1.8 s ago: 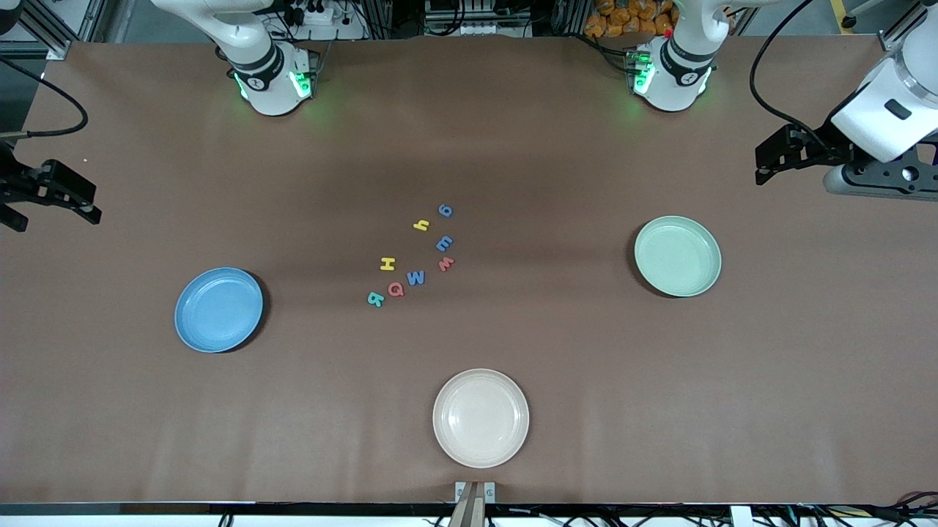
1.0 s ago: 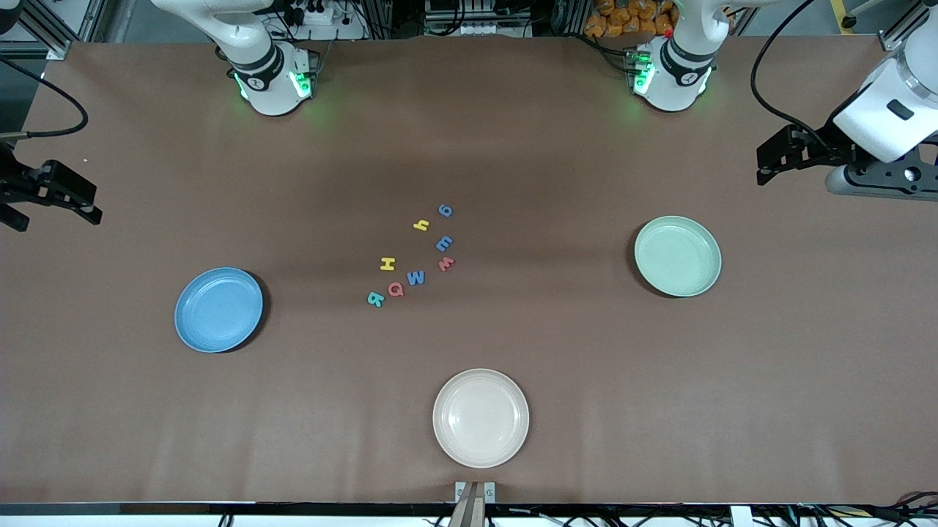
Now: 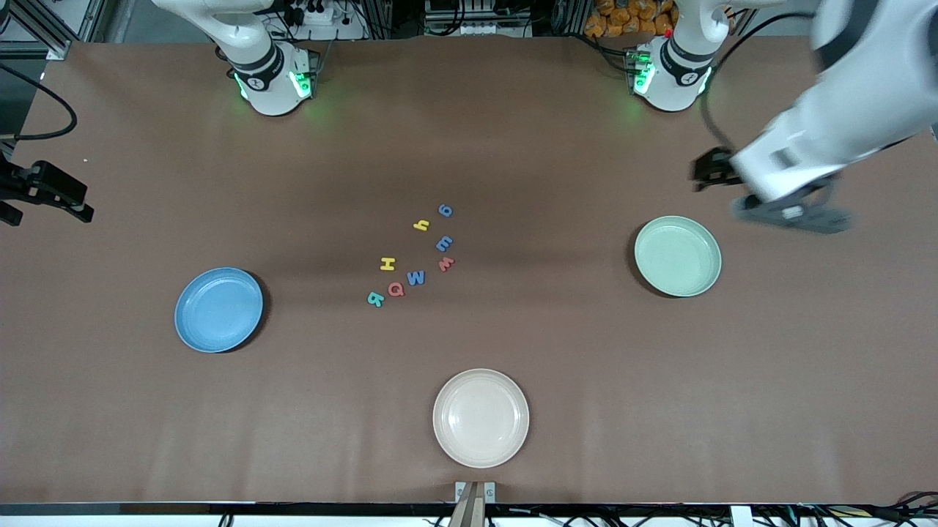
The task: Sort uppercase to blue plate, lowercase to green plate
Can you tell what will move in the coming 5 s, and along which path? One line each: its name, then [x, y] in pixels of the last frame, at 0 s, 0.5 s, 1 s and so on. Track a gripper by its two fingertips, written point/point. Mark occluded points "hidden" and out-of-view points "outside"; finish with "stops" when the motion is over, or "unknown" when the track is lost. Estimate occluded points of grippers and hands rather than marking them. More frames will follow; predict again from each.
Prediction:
robot's left gripper: [692, 188]/[750, 198] [570, 199]/[619, 217] [487, 225]/[533, 225] [457, 251]/[497, 243] [453, 270]/[491, 261] [446, 269]/[483, 261] [434, 280]/[470, 270] [430, 280]/[465, 268] [429, 271]/[463, 259] stops
robot's right gripper: [25, 221]/[90, 217] [24, 220]/[88, 218] [26, 222]/[88, 220] [34, 228]/[95, 226] [40, 233]/[100, 231] [54, 241]/[111, 239] [63, 245]/[119, 243] [68, 244]/[123, 242] stops

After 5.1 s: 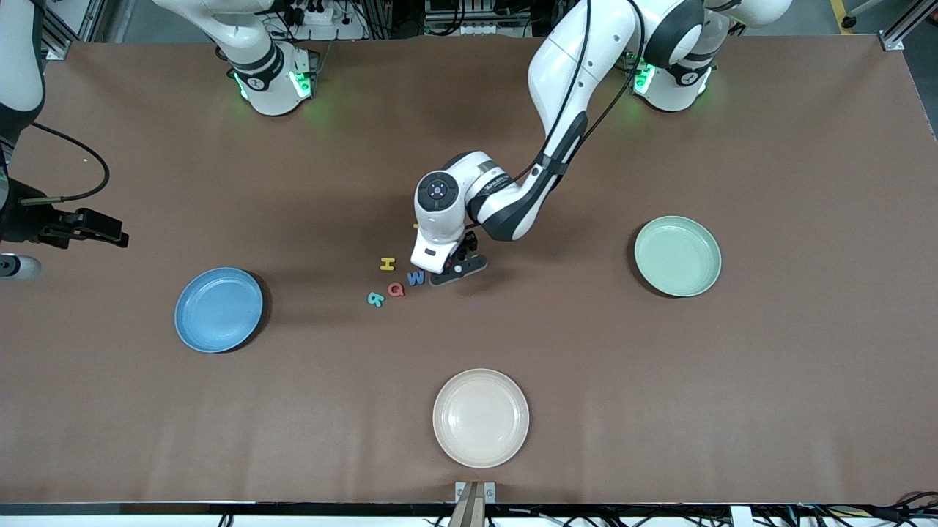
robot's left gripper: [433, 267]/[459, 257] [435, 267]/[454, 259] [437, 266]/[451, 261] [449, 272]/[463, 266] [470, 275]/[485, 268] [544, 269]/[562, 264] [669, 266]/[689, 262] [696, 254]/[715, 252] [688, 244]/[704, 242] [678, 244]/[703, 241] [676, 255]/[714, 252]
robot's right gripper: [72, 243]/[126, 242] [72, 244]/[125, 242] [72, 245]/[126, 243] [85, 247]/[140, 244] [105, 261]/[159, 255] [178, 292]/[229, 282] [280, 288]/[327, 280] [342, 288]/[386, 284] [353, 282]/[393, 280] [370, 266]/[408, 266] [369, 264]/[406, 263]

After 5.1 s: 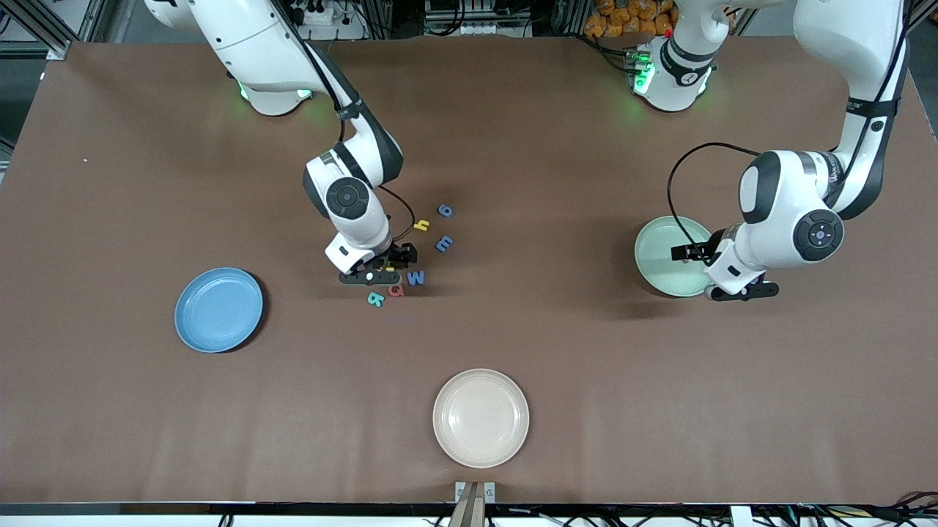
yellow foam letter H: [387, 263] [387, 263] [380, 269] [372, 276] [366, 280] hidden [236, 322] stops
robot's left gripper: [677, 256]/[715, 252] [676, 253]/[714, 249] [678, 251]/[717, 247] [680, 249]/[719, 246] [681, 256]/[721, 253] [655, 274]/[697, 269] [569, 264]/[611, 256] [503, 259]/[542, 248] [461, 257]/[496, 242] [446, 275]/[475, 253] [438, 266]/[465, 244]
robot's right gripper: [368, 263]/[405, 263] [368, 263]/[404, 263] [381, 265]/[398, 266] [383, 268]/[397, 268] [331, 290]/[345, 291] [244, 312]/[259, 309] [212, 314]/[244, 306] [207, 315]/[247, 305] stops

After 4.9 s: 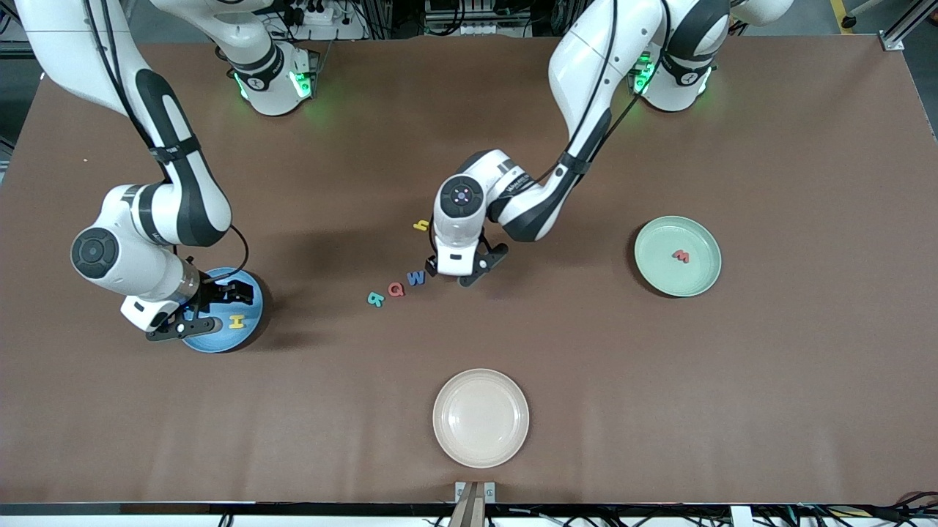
robot's left gripper: [439, 270]/[466, 246] [437, 256]/[463, 235] [437, 255]/[462, 234] [435, 254]/[459, 232] [432, 255]/[453, 233] [433, 254]/[450, 237] [435, 251]/[447, 239] [436, 252]/[447, 241] [458, 283]/[469, 271] [509, 282]/[523, 270] [587, 275]/[603, 264]
robot's right gripper: [210, 308]/[249, 301] [203, 306]/[243, 301] [173, 295]/[216, 290] [154, 280]/[199, 274] [138, 273]/[186, 266] [119, 258]/[170, 252] [98, 249]/[152, 242] [96, 248]/[149, 242] [101, 249]/[154, 243] [145, 258]/[196, 251] [231, 276]/[279, 271]

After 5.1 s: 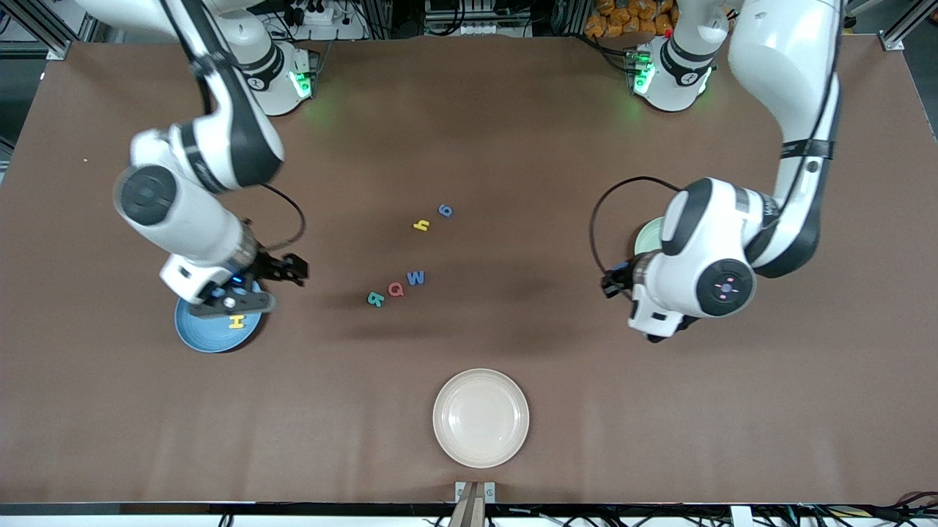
robot's left gripper: [609, 275]/[625, 266] [650, 257]/[666, 251] [656, 240]/[671, 234] [653, 244]/[673, 237] [647, 261]/[685, 251] [624, 266]/[663, 252] [550, 271]/[584, 249] [502, 261]/[529, 232] [487, 280]/[507, 246] [476, 297]/[488, 259] [468, 297]/[478, 259]
robot's right gripper: [253, 286]/[299, 281] [313, 310]/[354, 300] [341, 312]/[375, 290] [357, 315]/[383, 287] [365, 311]/[389, 282] [365, 314]/[388, 284] stops

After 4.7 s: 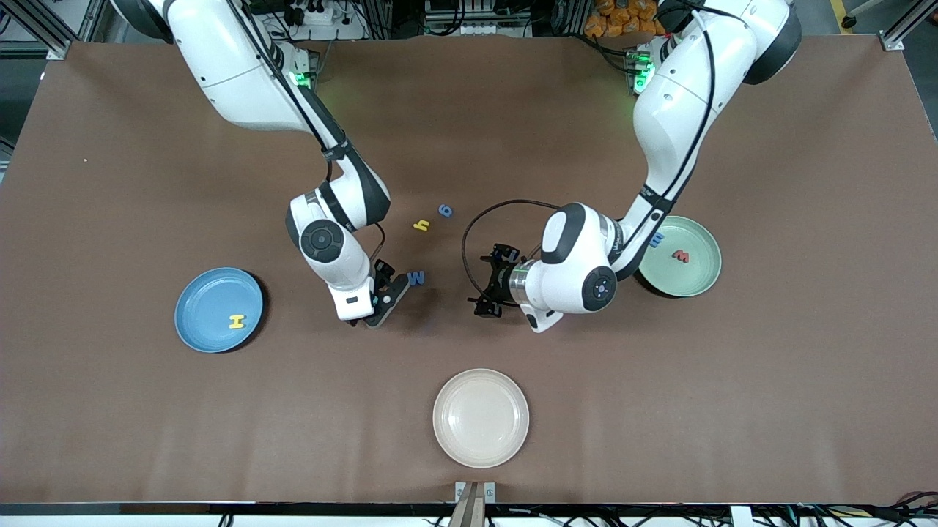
robot's left gripper: [470, 299]/[481, 261] [467, 297]/[477, 259] [466, 296]/[477, 259] [461, 293]/[472, 256] [458, 291]/[469, 254] [444, 277]/[454, 240] [428, 245]/[443, 213] [425, 240]/[439, 210] [415, 234]/[426, 203] stops
robot's right gripper: [364, 317]/[386, 286] [358, 316]/[381, 286] [361, 317]/[383, 287] [363, 315]/[383, 288] [368, 311]/[376, 301] [327, 329]/[336, 320] [243, 329]/[254, 322] [203, 315]/[215, 309] [182, 320]/[212, 307] [184, 325]/[226, 314] [210, 325]/[253, 318]

